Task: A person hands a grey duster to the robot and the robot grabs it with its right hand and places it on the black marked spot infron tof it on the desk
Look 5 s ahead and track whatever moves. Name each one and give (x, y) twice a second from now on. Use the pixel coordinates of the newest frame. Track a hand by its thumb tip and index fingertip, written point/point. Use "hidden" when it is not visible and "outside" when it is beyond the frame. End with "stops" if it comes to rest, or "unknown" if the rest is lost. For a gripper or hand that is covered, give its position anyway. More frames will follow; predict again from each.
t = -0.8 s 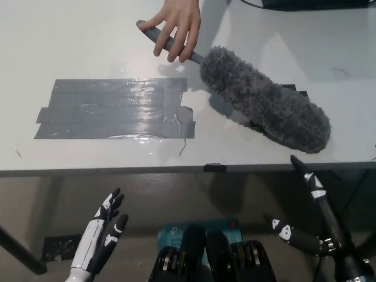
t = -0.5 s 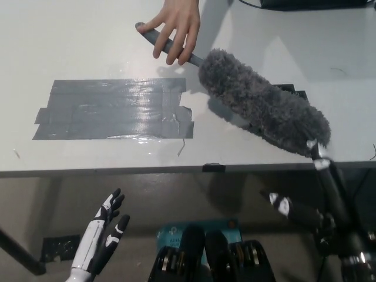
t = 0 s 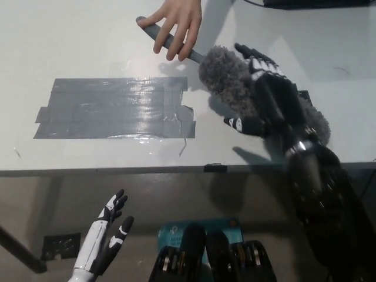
grey fluffy duster: (250, 91) (249, 90) (247, 90) (251, 93) (267, 59) (303, 51) (299, 89) (289, 117) stops
left robot hand: (131, 217)/(122, 190) (132, 217)/(123, 190) (134, 218)/(124, 190) (135, 218)/(125, 190) (135, 218)/(126, 189) (138, 217)/(126, 188) (141, 218)/(127, 187) (143, 220)/(128, 188) (142, 221)/(127, 189) (142, 222)/(127, 192) (139, 229)/(126, 202)
right robot hand: (224, 120)/(236, 45) (223, 116)/(229, 49) (222, 111)/(225, 54) (228, 105)/(231, 52) (244, 70)/(253, 12) (276, 65)/(272, 2) (269, 101)/(261, 44) (261, 123)/(249, 70) (274, 90)/(278, 33) (281, 110)/(305, 40) (269, 211)/(294, 134)

